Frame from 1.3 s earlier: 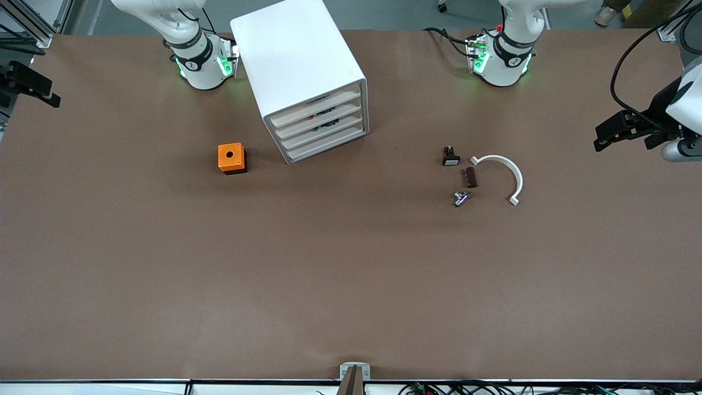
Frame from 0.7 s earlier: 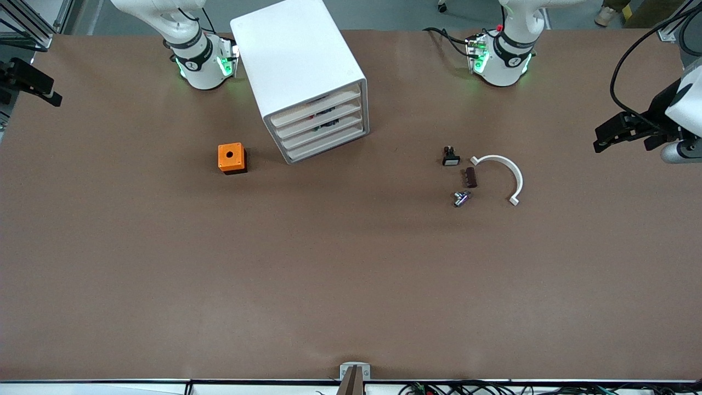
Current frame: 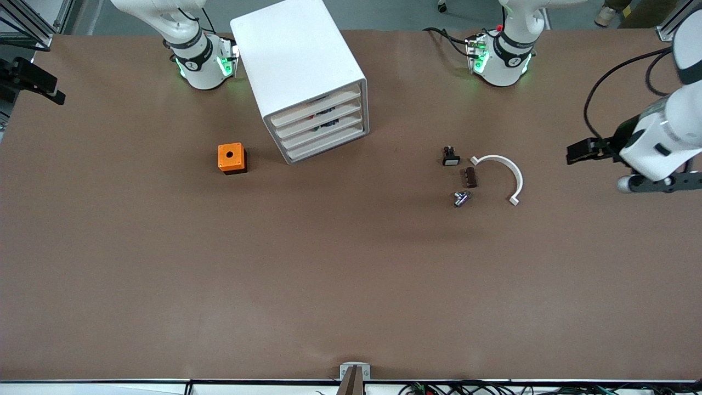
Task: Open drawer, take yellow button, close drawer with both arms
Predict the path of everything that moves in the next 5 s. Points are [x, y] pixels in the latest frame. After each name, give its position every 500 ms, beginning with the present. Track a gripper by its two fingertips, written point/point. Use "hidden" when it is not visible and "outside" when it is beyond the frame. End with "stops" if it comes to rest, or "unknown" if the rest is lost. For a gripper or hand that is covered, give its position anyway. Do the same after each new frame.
robot's left gripper: [569, 161]/[611, 158] [495, 166]/[533, 159] [455, 167]/[485, 149] [422, 172]/[443, 142] [397, 167]/[410, 136] [382, 150]/[389, 121] [370, 135]/[373, 110] [363, 130]/[363, 109] [353, 116]/[353, 103] [346, 105]/[346, 93] [342, 93]/[341, 85]
robot's right gripper: [16, 99]/[63, 101] [21, 98]/[68, 100] [21, 98]/[68, 100] [21, 98]/[67, 100] [20, 98]/[67, 100] [17, 98]/[64, 100] [28, 104]/[73, 106] [53, 134]/[95, 137] [43, 147]/[87, 152] [73, 144]/[110, 158] [76, 143]/[112, 159]

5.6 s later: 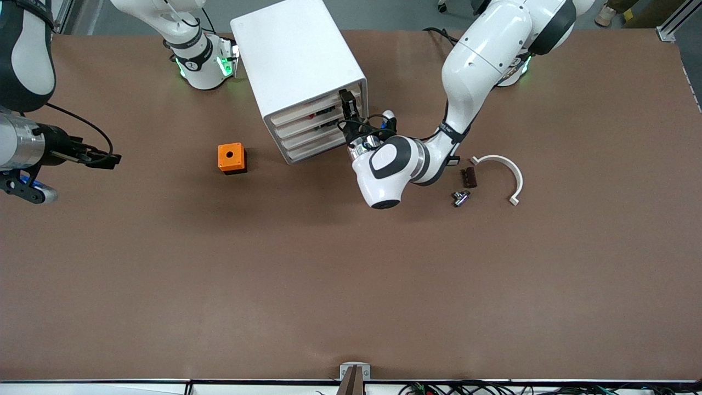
white top drawer: [304, 78] [309, 88] [313, 98] [318, 107] [322, 116] [326, 125] [328, 131] stops
yellow button with black body: hidden hidden hidden [327, 118] [331, 128] [334, 138] [337, 144] stops
robot's left gripper: [341, 92]/[341, 89] [342, 93]/[342, 90] [348, 104]/[348, 101] [357, 119]/[356, 116] [364, 131]/[363, 129] [371, 143]/[371, 139] [374, 149]/[374, 138] [370, 162]/[381, 136] [374, 173]/[394, 145] [376, 206]/[397, 180] [373, 224]/[399, 204]
robot's right gripper: [82, 143]/[118, 158] [134, 145]/[163, 170] [217, 136]/[237, 168] [254, 120]/[274, 151] [261, 119]/[280, 151] [264, 121]/[283, 152] [279, 120]/[298, 151] [297, 113]/[316, 143] [330, 125]/[347, 153] [336, 124]/[355, 151] [335, 124]/[354, 150]

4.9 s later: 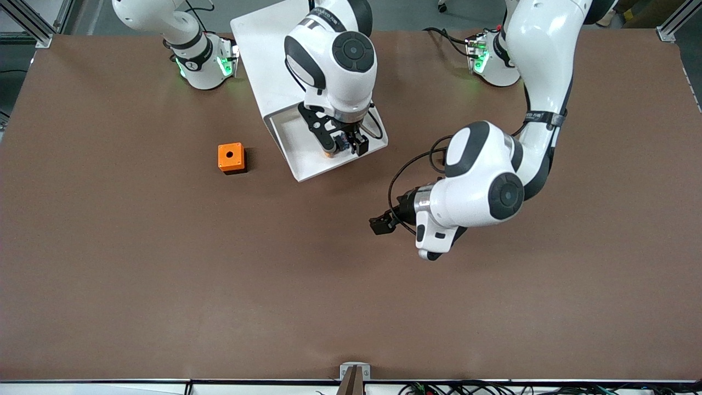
yellow button with black body: [337, 144] [337, 144] [337, 144] [337, 144] [337, 144] [337, 144] [337, 144] [331, 148] [285, 163] [202, 176] [144, 194]
robot's left gripper: [372, 222]/[396, 201] [384, 228]/[412, 209] [395, 237]/[422, 216] [392, 234]/[420, 214] [395, 235]/[422, 214] [397, 236]/[424, 215] [398, 237]/[425, 216] [398, 237]/[425, 216] [397, 236]/[424, 215] [377, 223]/[405, 205] [349, 202]/[378, 188]
robot's right gripper: [336, 124]/[355, 150] [334, 124]/[353, 151] [335, 123]/[353, 149] [335, 122]/[354, 148] [335, 123]/[353, 149] [336, 128]/[351, 148] [340, 134]/[348, 146] [337, 139]/[345, 151] [297, 150]/[307, 163] [216, 162]/[228, 173] [116, 176]/[129, 183]

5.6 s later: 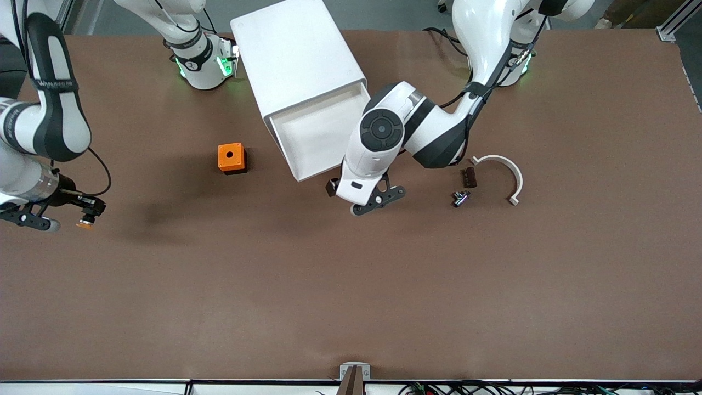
white top drawer: [328, 131] [328, 131] [327, 129] [321, 115] [315, 102] [309, 90] [306, 82] stops
yellow button with black body: [88, 217] [98, 229] [109, 236] [114, 238] [119, 240] stops
robot's left gripper: [337, 192]/[368, 180] [331, 186]/[362, 174] [324, 176]/[355, 166] [315, 167]/[346, 157] [308, 154]/[338, 145] [300, 138]/[329, 130] [298, 129]/[326, 121] [297, 129]/[326, 121] [296, 127]/[325, 119] stops
robot's right gripper: [87, 205]/[100, 209] [97, 219]/[109, 222] [105, 226]/[118, 229] [111, 231]/[124, 233] [116, 234]/[130, 236] [102, 236]/[132, 239] [87, 222]/[119, 223] [56, 182]/[90, 183] [5, 138]/[44, 140] outside/[22, 135] outside/[30, 148]

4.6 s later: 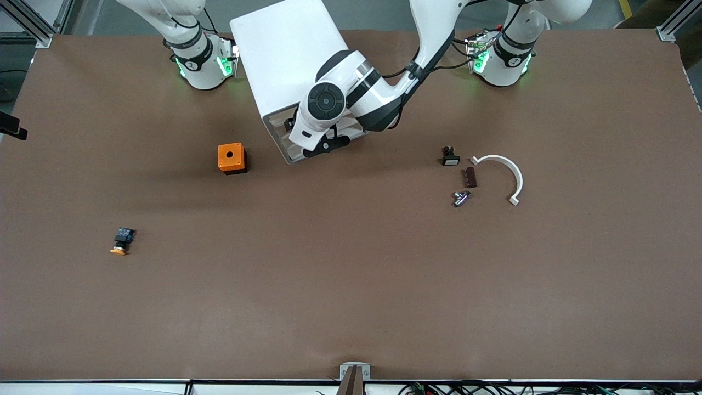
robot's left gripper: [295, 125]/[324, 117] [294, 125]/[323, 116] [297, 133]/[325, 123] [317, 162]/[345, 149] [339, 184]/[367, 168] [379, 212]/[405, 192] [406, 213]/[434, 195] [478, 181]/[513, 174] [538, 138]/[576, 139] [558, 130]/[597, 131] [581, 126]/[625, 127]
robot's right gripper: outside/[24, 136] outside/[30, 148] outside/[33, 153] outside/[30, 153] outside/[9, 151] outside/[2, 125] outside/[6, 111] outside/[7, 103] outside/[9, 93] outside/[22, 86] outside/[17, 88]

